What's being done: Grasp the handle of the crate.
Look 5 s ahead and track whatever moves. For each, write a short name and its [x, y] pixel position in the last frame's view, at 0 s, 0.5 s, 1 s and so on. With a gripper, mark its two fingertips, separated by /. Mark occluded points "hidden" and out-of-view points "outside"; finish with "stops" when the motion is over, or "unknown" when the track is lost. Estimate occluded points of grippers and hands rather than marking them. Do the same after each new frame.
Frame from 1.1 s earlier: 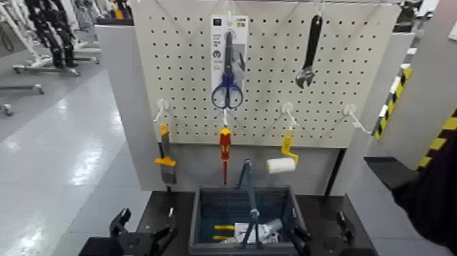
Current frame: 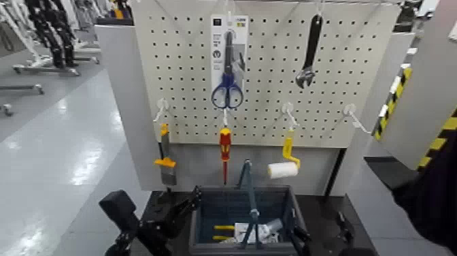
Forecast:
grey plastic crate with handle: [247, 218] [247, 218] [247, 218] [247, 218] [247, 218] [247, 218] [248, 218] [249, 218] [253, 220] [261, 228] [259, 234]
robot's left gripper: [167, 196]/[198, 190] [202, 190]/[222, 179] [222, 194]/[235, 176] [239, 192]/[246, 172] [249, 191]/[253, 170] [258, 189]/[261, 170] [266, 184]/[267, 178] [267, 183]/[267, 182] [270, 180]/[270, 180] [279, 186]/[279, 186] [283, 194]/[283, 193]
robot's right gripper: [292, 215]/[338, 217] [292, 215]/[337, 217] [291, 214]/[336, 216] [289, 214]/[334, 215] [286, 213]/[331, 214] [284, 213]/[329, 213] [284, 213]/[329, 214] [285, 213]/[330, 214] [285, 213]/[330, 214] [287, 214]/[332, 215] [289, 214]/[334, 215]

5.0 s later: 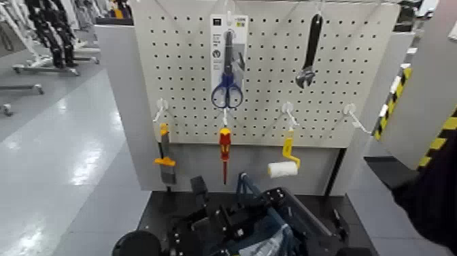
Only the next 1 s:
grey plastic crate with handle: [259, 234] [255, 238] [251, 242]
robot's left gripper: [283, 194]/[283, 193] [287, 206]/[287, 205] [283, 213]/[283, 212]

